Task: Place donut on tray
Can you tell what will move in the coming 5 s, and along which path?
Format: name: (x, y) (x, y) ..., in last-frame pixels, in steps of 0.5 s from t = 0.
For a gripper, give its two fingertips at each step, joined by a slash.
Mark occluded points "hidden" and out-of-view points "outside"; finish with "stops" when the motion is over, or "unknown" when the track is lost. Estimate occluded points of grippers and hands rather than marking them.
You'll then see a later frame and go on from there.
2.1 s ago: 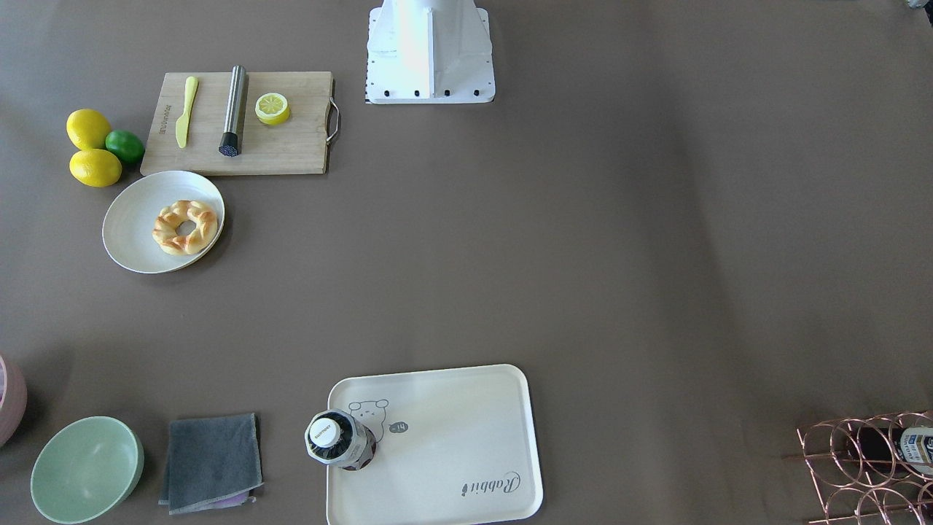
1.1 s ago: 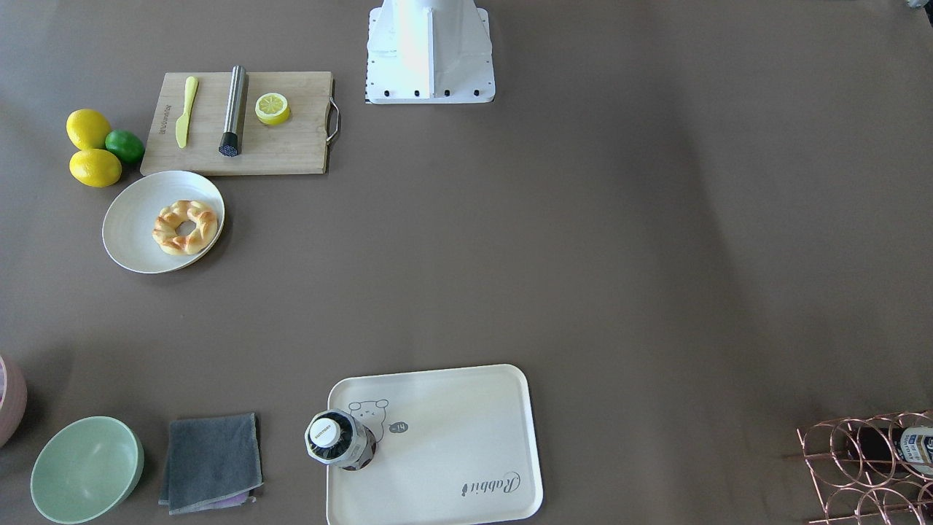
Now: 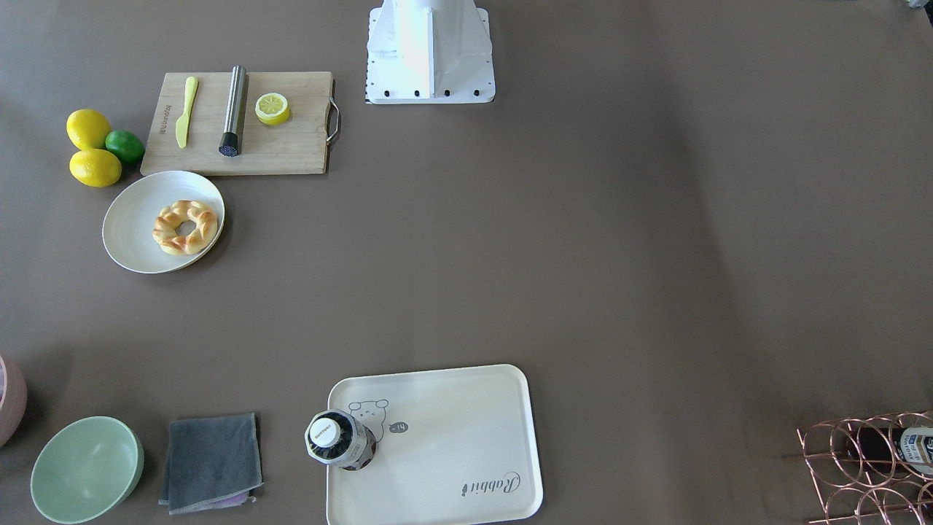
white round plate: (163, 222) (163, 222) (163, 222) (163, 222) (163, 222) (163, 223) (178, 233) (246, 239) (377, 217) (509, 195) (585, 188)
golden twisted donut: (185, 227) (185, 227) (185, 227) (185, 227) (185, 227) (184, 229) (200, 239) (268, 246) (394, 228) (521, 210) (594, 205)
robot's left gripper: outside outside outside/(895, 196) (896, 216)/(853, 197) (892, 218)/(849, 198) (891, 216)/(848, 196) (891, 216)/(848, 196) (884, 221)/(843, 202) (815, 235)/(776, 216) (783, 237)/(743, 219) (777, 222)/(739, 204)
robot's right gripper: outside outside (47, 251)/outside (109, 244)/(65, 249) (116, 227)/(82, 231) (115, 228)/(104, 230) (122, 233)/(120, 233) (172, 261)/(170, 262) (286, 268)/(284, 268) (443, 203)/(441, 202) (547, 158)/(545, 158)

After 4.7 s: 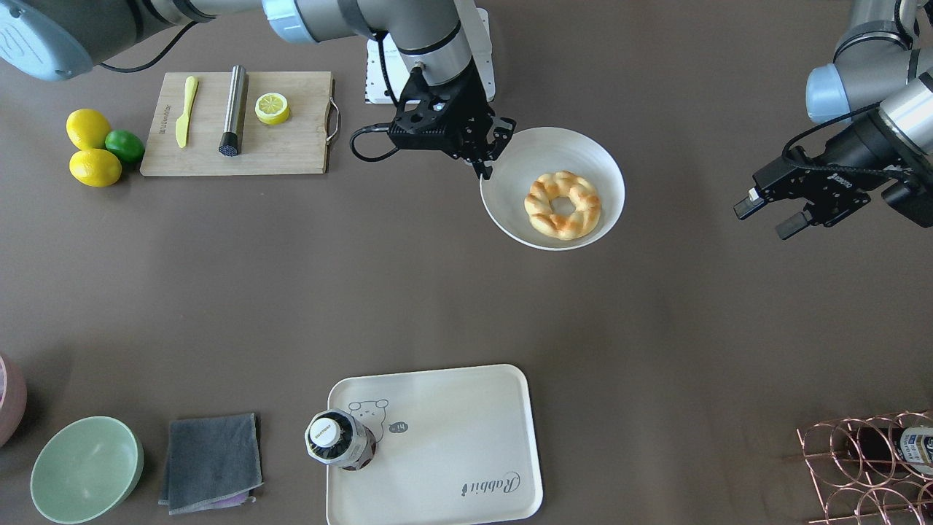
white round plate: (553, 188) (601, 187) (631, 187) (634, 188) (636, 189) (636, 191) (637, 194) (626, 226) (592, 316) (556, 392) (518, 415)
golden twisted donut: (563, 204) (609, 205) (638, 206) (641, 207) (643, 207) (642, 207) (642, 207) (631, 237) (599, 325) (565, 399) (527, 417)
robot's left gripper: (779, 234)/(740, 215) (774, 215)/(738, 197) (751, 188)/(721, 171) (713, 178)/(697, 170) (699, 177)/(684, 169) (693, 175)/(690, 173) (694, 177)/(692, 175) (691, 210)/(689, 209) (652, 274)/(650, 274) (594, 345)/(592, 347) (548, 378)/(547, 379)
robot's right gripper: (484, 178)/(482, 178) (560, 159)/(558, 158) (565, 169)/(563, 168) (567, 169)/(565, 169) (571, 166)/(569, 166) (572, 165)/(569, 165) (579, 165)/(560, 163) (593, 154)/(532, 149) (497, 162)/(434, 161) (360, 222)/(295, 224) (172, 266)/(101, 276)

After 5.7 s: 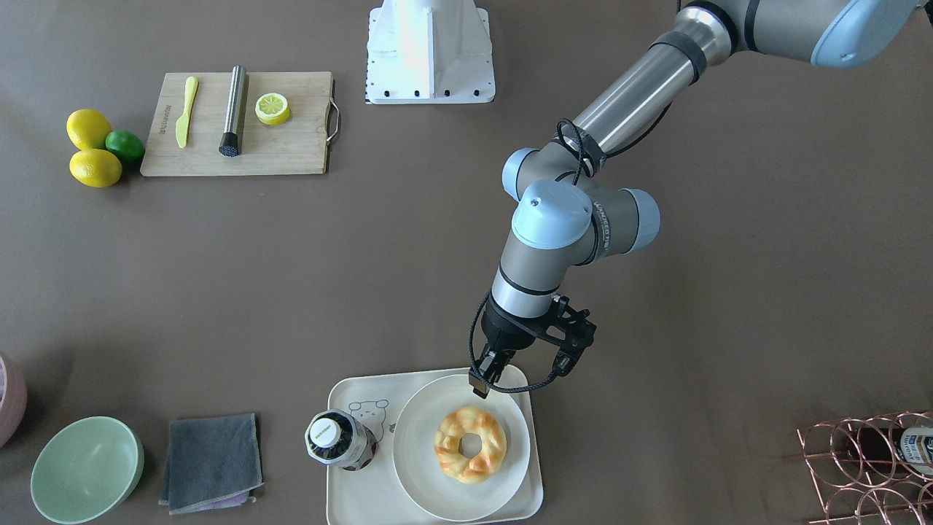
robot's left gripper: (491, 382)/(484, 391) (566, 325)/(532, 352) (765, 263)/(716, 273) outside/(913, 226) outside outside outside stops

